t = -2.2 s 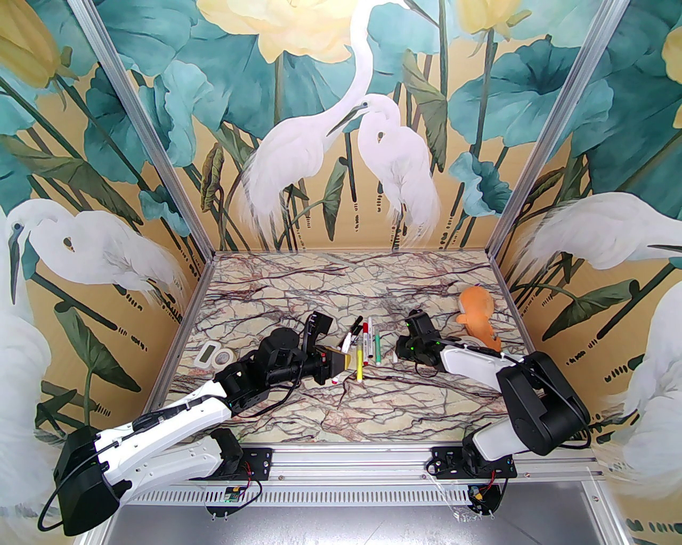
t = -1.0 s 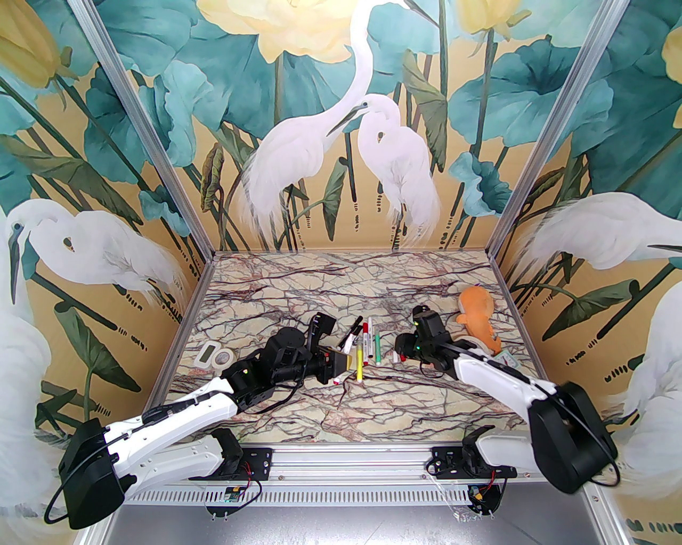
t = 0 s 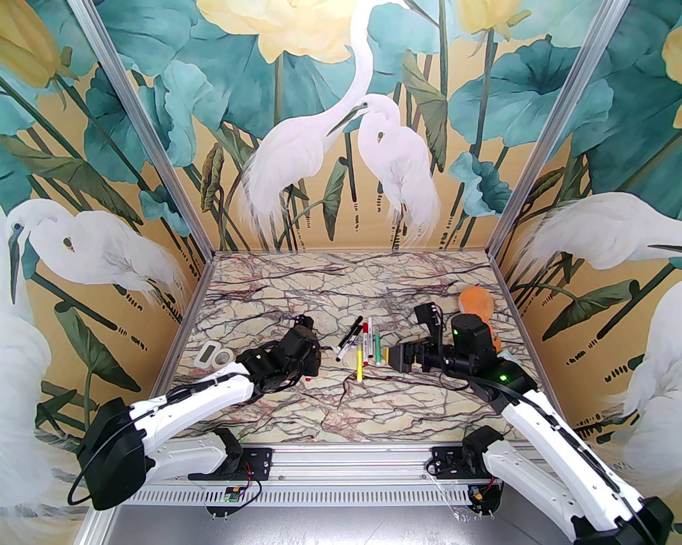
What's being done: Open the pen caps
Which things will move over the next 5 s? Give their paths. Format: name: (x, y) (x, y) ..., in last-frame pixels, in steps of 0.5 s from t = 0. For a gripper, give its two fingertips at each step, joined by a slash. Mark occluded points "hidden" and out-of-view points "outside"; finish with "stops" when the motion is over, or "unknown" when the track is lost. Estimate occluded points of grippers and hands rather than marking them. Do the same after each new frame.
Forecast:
white marker with red end: (312, 357) (306, 360) (302, 362) (299, 363) (298, 362) (294, 362) stops
left gripper: (318, 360)/(312, 359) (311, 366)/(305, 365) (306, 368)/(299, 367) (304, 368)/(297, 367) (307, 364)/(293, 363) (326, 357)/(313, 352) (343, 348)/(331, 341) (359, 337)/(347, 330) (355, 335)/(344, 329) (352, 334)/(346, 330) (348, 332)/(342, 328)

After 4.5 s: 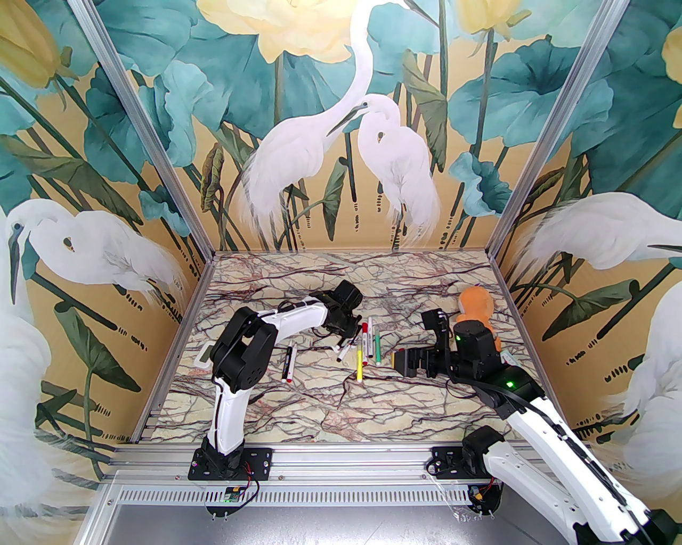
dark-barrelled marker: (348, 333) (344, 330) (340, 327) (345, 335) (362, 355) (370, 357) stops
black pen cap: (357, 320) (352, 316) (347, 311) (351, 318) (367, 336) (376, 337) stops
left gripper: (352, 334)/(346, 330) (348, 332)/(342, 328) (343, 329)/(338, 326) (347, 339)/(343, 335) (363, 360)/(361, 357) (373, 361)/(371, 358) (376, 362)/(374, 359) (377, 363)/(375, 360) (379, 362)/(377, 359) stops
right gripper: (391, 359)/(393, 364) (390, 350)/(393, 356) (389, 342)/(392, 349) (384, 330)/(388, 338) (374, 320)/(378, 328) (369, 324)/(373, 332) stops

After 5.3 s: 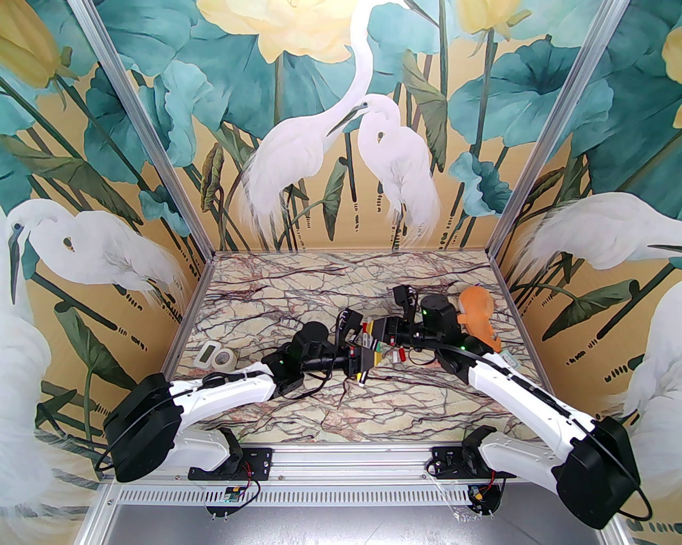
dark-barrelled marker: (369, 361) (364, 360) (366, 362) (366, 366) (356, 364) (348, 362) (347, 362) (348, 362) (348, 362) (345, 363) (330, 365)
black pen cap: (375, 338) (371, 335) (376, 320) (387, 307) (401, 327) (408, 344) (408, 347) (407, 351) stops
left gripper: (380, 359)/(378, 356) (377, 357)/(375, 354) (377, 364)/(376, 360) (376, 372)/(375, 368) (366, 368)/(364, 364) (358, 363)/(356, 360) (356, 363)/(355, 360) (357, 362)/(356, 359) (358, 362)/(357, 359) (354, 364)/(353, 361) (339, 366)/(335, 364)
right gripper: (367, 326)/(368, 329) (362, 323)/(363, 326) (370, 311)/(371, 314) (383, 303)/(384, 306) (397, 324)/(399, 326) (405, 340)/(408, 342) (404, 344)/(409, 345) (403, 348)/(408, 349) (402, 351)/(409, 351) (400, 349)/(409, 350) (398, 340)/(404, 344)

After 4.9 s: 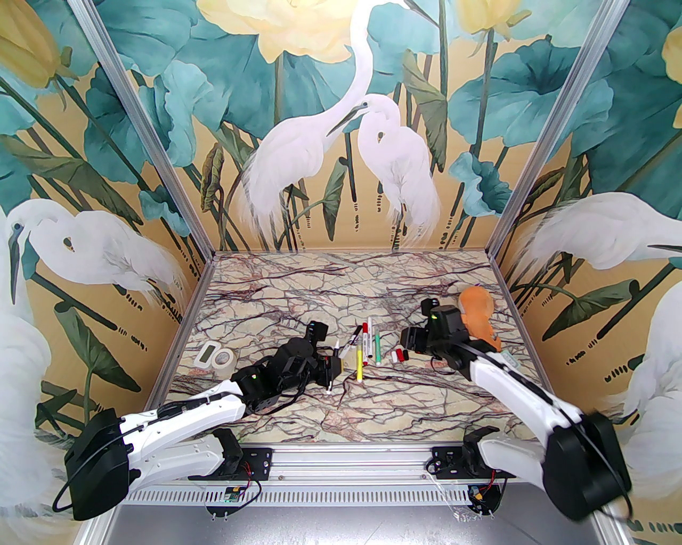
dark-barrelled marker: (334, 365) (317, 363) (308, 360) (305, 362) stops
left gripper: (343, 366)/(340, 364) (323, 364)/(318, 362) (314, 363)/(308, 362) (312, 365)/(305, 364) (321, 357)/(313, 354) (334, 348)/(323, 342) (352, 344)/(341, 337) (360, 342)/(348, 335) (358, 343)/(347, 336) (356, 344)/(347, 337) (353, 342)/(347, 337)
right gripper: (400, 338)/(406, 343) (392, 345)/(396, 351) (392, 348)/(395, 354) stops

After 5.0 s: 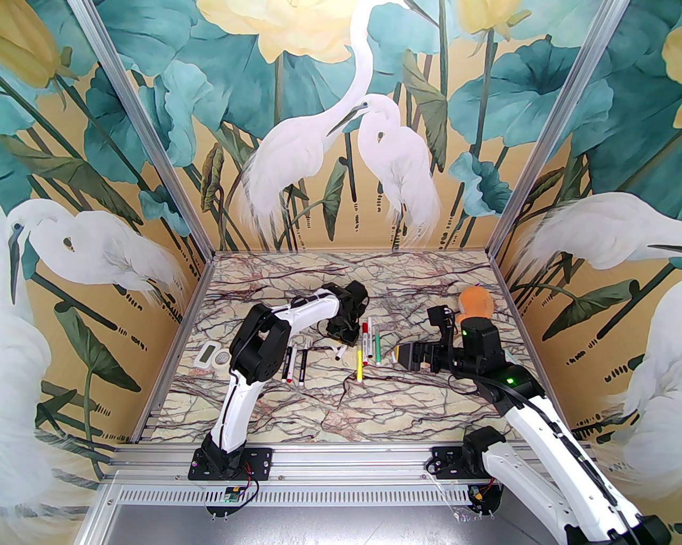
white marker with black end: (348, 341) (346, 337) (350, 342) (367, 358) stops
black pen cap: (357, 328) (354, 321) (356, 321) (372, 337) stops
left gripper: (353, 342)/(347, 337) (351, 338)/(345, 334) (353, 344)/(348, 341) (369, 362)/(367, 359) (373, 364)/(371, 361) (375, 365)/(374, 362) stops
right gripper: (394, 350)/(397, 357) (394, 346)/(398, 352) (388, 340)/(392, 347) (364, 325)/(369, 332) (366, 327)/(369, 333) (367, 328)/(370, 334) (368, 331)/(370, 335) stops

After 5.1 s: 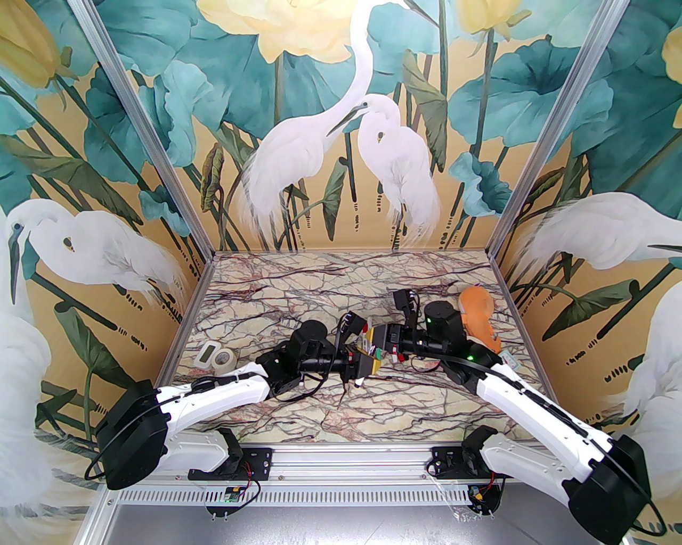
white marker with black end: (367, 360) (367, 361) (369, 363) (362, 364) (349, 363) (337, 362) (331, 362) (330, 363) (330, 365) stops
black pen cap: (374, 341) (375, 341) (385, 327) (396, 324) (404, 335) (411, 345) (415, 351) stops
left gripper: (379, 368)/(378, 364) (379, 368)/(378, 364) (379, 371)/(379, 367) (372, 371)/(372, 367) (360, 369)/(359, 365) (347, 367)/(346, 364) (342, 367)/(341, 363) (341, 367)/(340, 364) (340, 368)/(338, 365) (339, 369)/(337, 366) (333, 366)/(328, 365)
right gripper: (368, 334)/(369, 337) (368, 334)/(369, 337) (379, 322)/(381, 325) (391, 321)/(393, 324) (399, 332)/(403, 334) (407, 343)/(412, 344) (410, 348)/(416, 349) (410, 350)/(417, 350) (409, 345)/(416, 347) (407, 340)/(415, 343) (402, 340)/(406, 347)

